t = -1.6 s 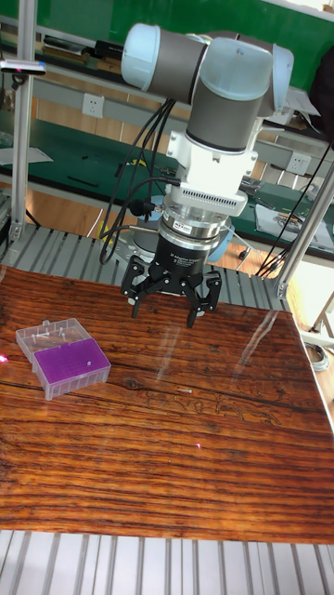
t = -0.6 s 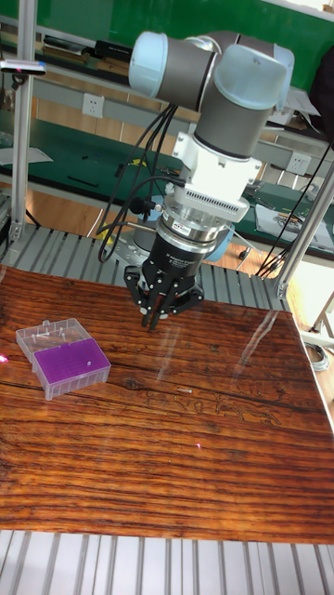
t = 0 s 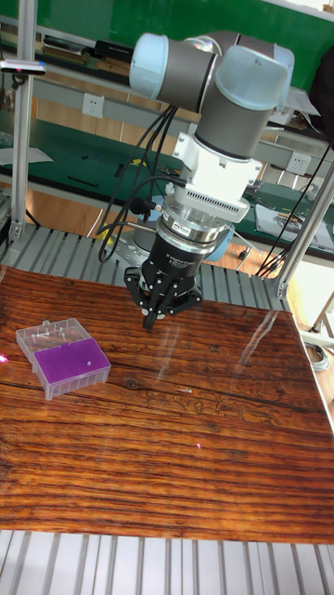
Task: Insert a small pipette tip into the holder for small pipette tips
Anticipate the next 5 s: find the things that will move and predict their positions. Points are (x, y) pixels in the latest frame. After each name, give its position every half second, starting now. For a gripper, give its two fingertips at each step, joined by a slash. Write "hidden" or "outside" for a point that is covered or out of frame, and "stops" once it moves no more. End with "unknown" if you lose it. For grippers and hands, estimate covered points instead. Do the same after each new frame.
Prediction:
black two-finger gripper: (146, 328)/(150, 329) (144, 328)/(148, 330) (142, 329)/(147, 330) (144, 330)/(149, 331) (150, 333)/(154, 334) (162, 347)/(167, 348) (173, 356)/(177, 357) (184, 359)/(189, 360) (192, 362)/(196, 362) (190, 362)/(194, 362) (188, 361)/(192, 362)

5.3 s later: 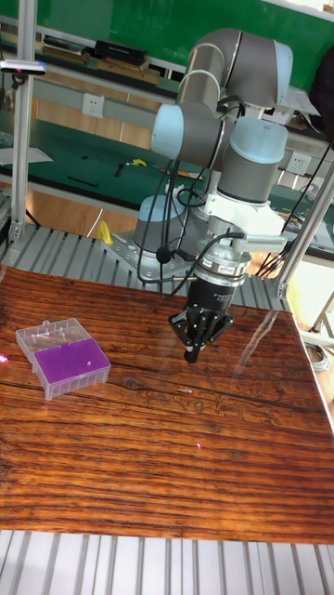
black two-finger gripper: (188, 362)/(193, 362) (185, 355)/(189, 354) (185, 351)/(188, 350) (200, 370)/(203, 368) (209, 386)/(210, 384) (200, 389)/(201, 387) (196, 393)/(196, 389) (197, 392)/(196, 385) (199, 394)/(198, 384) (198, 394)/(196, 384) (197, 395)/(195, 384)

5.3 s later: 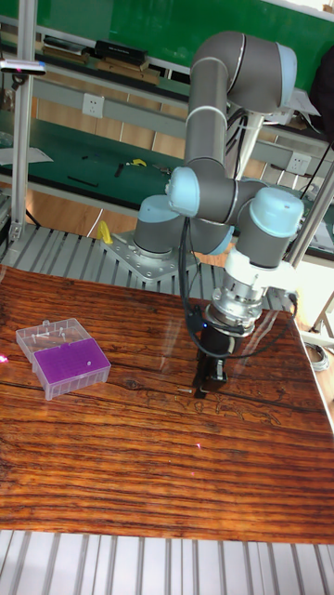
black two-finger gripper: (199, 398)/(197, 386) (198, 392)/(195, 380) (201, 389)/(199, 377) (202, 392)/(200, 381) (200, 395)/(198, 384) (196, 396)/(194, 384) (192, 391)/(190, 378) (188, 385)/(187, 372) (173, 373)/(173, 361) (170, 367)/(170, 355) (177, 371)/(178, 360)

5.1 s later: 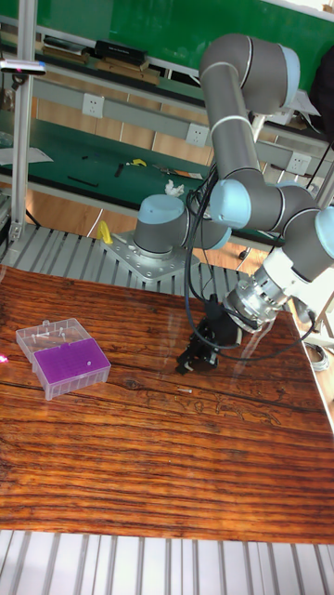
black two-finger gripper: (179, 372)/(180, 361) (184, 372)/(183, 360) (189, 371)/(187, 359) (192, 372)/(189, 360) (194, 373)/(191, 361) (198, 375)/(194, 362) (201, 376)/(198, 363) (199, 376)/(196, 362) (194, 375)/(191, 361) (189, 374)/(187, 360) (189, 374)/(187, 359)

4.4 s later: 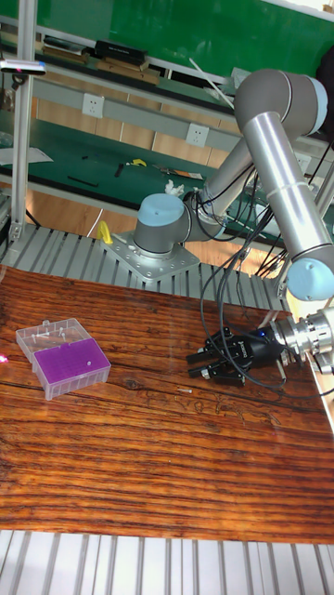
black two-finger gripper: (189, 374)/(187, 360) (189, 374)/(187, 360) (189, 375)/(187, 359) (189, 378)/(187, 362) (191, 384)/(189, 370) (193, 391)/(190, 378) stops

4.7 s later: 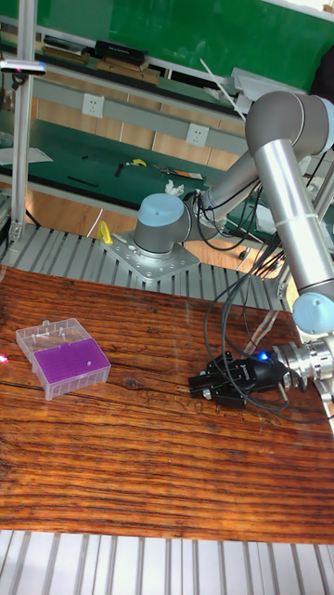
black two-finger gripper: (191, 394)/(189, 382) (193, 391)/(191, 379) (194, 388)/(193, 376) (195, 387)/(193, 375) (192, 387)/(191, 375) (190, 388)/(189, 376) (189, 389)/(189, 377) (191, 390)/(190, 379) (191, 392)/(190, 381) (190, 393)/(189, 383) (189, 393)/(188, 383)

